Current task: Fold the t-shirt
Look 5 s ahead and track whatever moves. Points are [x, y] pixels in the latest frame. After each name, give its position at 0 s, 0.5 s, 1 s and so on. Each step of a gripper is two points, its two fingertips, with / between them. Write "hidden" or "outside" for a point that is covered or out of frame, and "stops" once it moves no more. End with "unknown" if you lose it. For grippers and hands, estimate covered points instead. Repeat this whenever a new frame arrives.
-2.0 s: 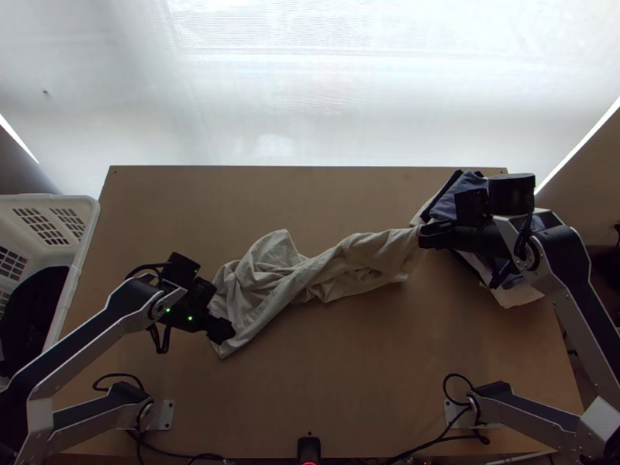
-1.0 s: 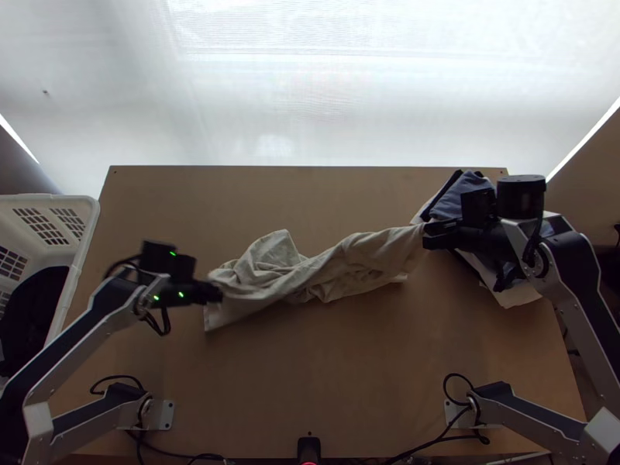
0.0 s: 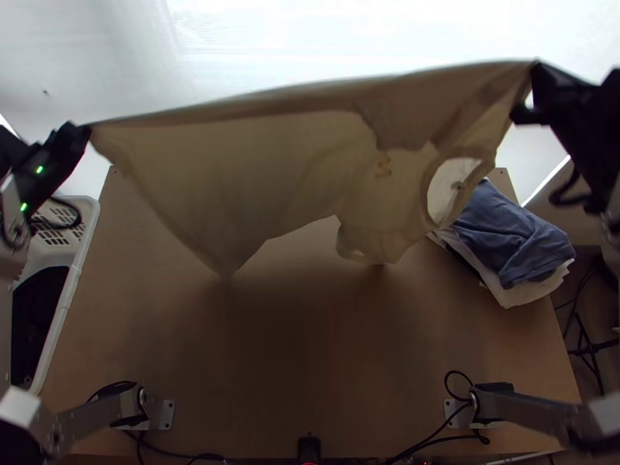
beige t-shirt: [315, 160] [331, 133] [354, 215] [315, 334] [316, 298] [312, 277] [307, 265] stops
robot's left gripper: [90, 130]/[90, 130] [126, 110]/[126, 110] [90, 189]/[90, 189] [94, 243]/[94, 243] [152, 205]/[152, 205] [187, 182]/[187, 182] [190, 172]/[190, 172] [180, 192]/[202, 176] [172, 222]/[200, 210] [182, 232]/[210, 221] [181, 233]/[209, 222]
robot's right gripper: [537, 55]/[538, 55] [527, 28]/[528, 28] [583, 180]/[584, 180] [594, 243]/[595, 243] [481, 196]/[482, 196] [424, 168]/[425, 168] [407, 157]/[408, 157] [390, 173]/[419, 174] [423, 281]/[449, 287] [421, 322]/[445, 327] [418, 321]/[434, 323]

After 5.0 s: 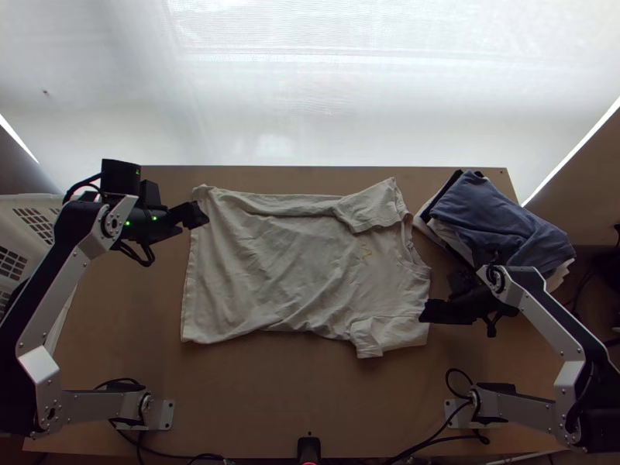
beige t-shirt: [305, 267] [305, 267] [305, 267] [305, 266] [305, 266] [305, 262] [305, 240] [291, 198] [322, 164] [326, 212] [311, 300]
robot's left gripper: [181, 233]/[209, 222] [167, 257]/[197, 247] [158, 314]/[190, 318] [166, 341]/[195, 352] [178, 338]/[197, 344] [192, 309]/[192, 309] [175, 259]/[175, 259] [153, 170]/[153, 170] [109, 94]/[109, 94] [67, 146]/[67, 146] [70, 188]/[70, 188]
robot's right gripper: [418, 321]/[434, 323] [420, 320]/[421, 320] [421, 313]/[421, 313] [422, 310]/[422, 310] [422, 308]/[422, 308] [427, 296]/[427, 296] [436, 246]/[436, 246] [441, 158]/[442, 158] [494, 84]/[494, 84] [571, 165]/[572, 165] [603, 203]/[604, 203]

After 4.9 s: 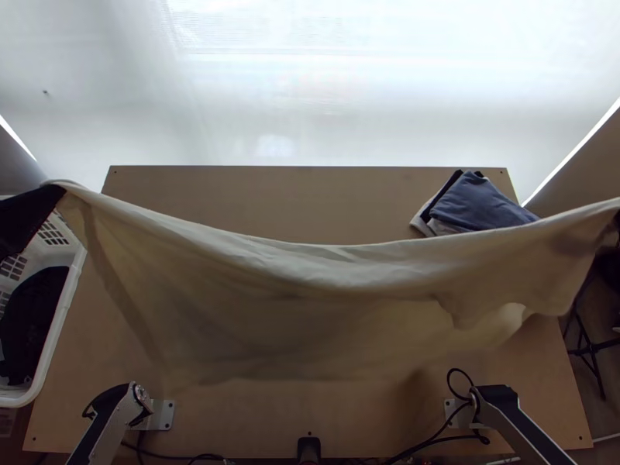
beige t-shirt: [315, 295] [301, 314] [303, 313] [301, 303] [297, 287] [294, 274] [294, 279] [294, 285] [294, 290] stops
robot's left gripper: [66, 183]/[66, 183] [128, 218]/[128, 218] [177, 247]/[177, 247] [178, 211]/[178, 211] [181, 197]/[181, 197] [176, 195]/[176, 195] [178, 202]/[178, 202] [184, 218]/[184, 218] [177, 232]/[177, 232] [177, 243]/[183, 240] [173, 251]/[194, 240]
robot's right gripper: [615, 198]/[615, 198] [468, 236]/[469, 236] [418, 226]/[418, 226] [407, 212]/[408, 212] [413, 201]/[413, 201] [414, 198]/[415, 198] [413, 198]/[413, 198] [409, 229]/[409, 229] [417, 243]/[418, 243] [407, 254]/[422, 252] [405, 302]/[432, 297]

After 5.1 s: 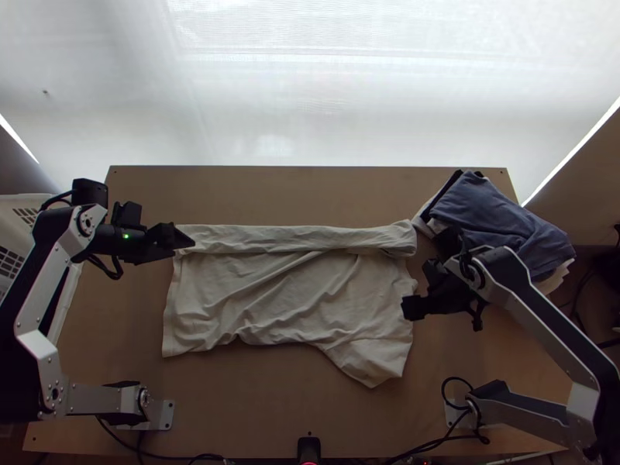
beige t-shirt: [294, 293] [294, 293] [294, 293] [293, 293] [293, 293] [291, 290] [288, 286] [287, 285] [287, 283] [288, 282] [290, 277]
robot's left gripper: [174, 257]/[195, 246] [178, 266]/[199, 255] [174, 260]/[196, 248] [172, 256]/[194, 244] [171, 253]/[193, 241] [170, 251]/[192, 239] [166, 284]/[192, 276] [156, 338]/[187, 340] [157, 344]/[187, 349] [170, 346]/[177, 347] [176, 320]/[176, 320]
robot's right gripper: [403, 317]/[430, 312] [401, 346]/[417, 341] [398, 357]/[411, 353] [397, 366]/[410, 361] [398, 363]/[399, 363] [393, 316]/[394, 316] [393, 289]/[393, 289] [392, 285]/[392, 285] [395, 282]/[396, 282] [397, 282]/[398, 282] [404, 277]/[404, 277]

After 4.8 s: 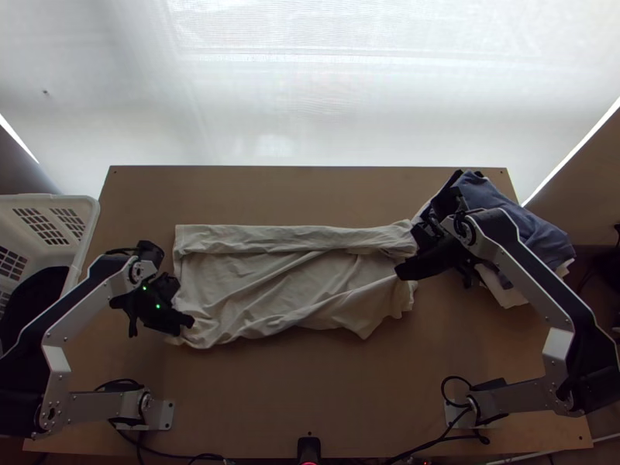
beige t-shirt: [289, 281] [293, 272] [295, 264] [294, 259] stops
robot's left gripper: [177, 336]/[177, 336] [172, 300]/[172, 300] [164, 278]/[164, 278] [162, 266]/[162, 266] [169, 241]/[169, 241] [174, 238]/[174, 238] [178, 241]/[178, 241] [172, 239]/[195, 229] [138, 243]/[163, 230] [143, 276]/[167, 263] [165, 271]/[185, 258]
robot's right gripper: [401, 279]/[401, 279] [408, 275]/[408, 275] [413, 265]/[413, 265] [412, 248]/[412, 248] [409, 233]/[410, 233] [408, 231]/[408, 231] [404, 231]/[404, 231] [397, 227]/[418, 223] [317, 242]/[341, 224] [274, 268]/[293, 249] [274, 277]/[291, 257]

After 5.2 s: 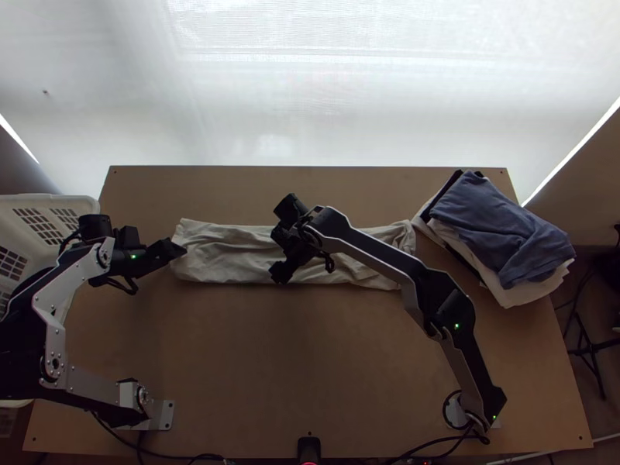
beige t-shirt: [294, 255] [295, 255] [291, 255] [269, 255] [253, 255] [267, 254] [290, 254] [299, 255] stops
robot's left gripper: [167, 265]/[187, 254] [179, 259]/[198, 249] [203, 255]/[210, 251] [186, 248]/[187, 248] [140, 252]/[140, 252] [192, 231]/[192, 231] [272, 244]/[272, 244] [320, 248]/[332, 249] [318, 225]/[343, 225] [294, 210]/[315, 206] [315, 225]/[315, 225]
robot's right gripper: [274, 278]/[292, 259] [276, 278]/[293, 260] [278, 274]/[296, 256] [303, 228]/[328, 212] [338, 218]/[364, 204] [346, 223]/[373, 210] [365, 223]/[392, 213] [375, 231]/[403, 221] [366, 232]/[394, 222] [326, 232]/[351, 222] [323, 234]/[349, 222]

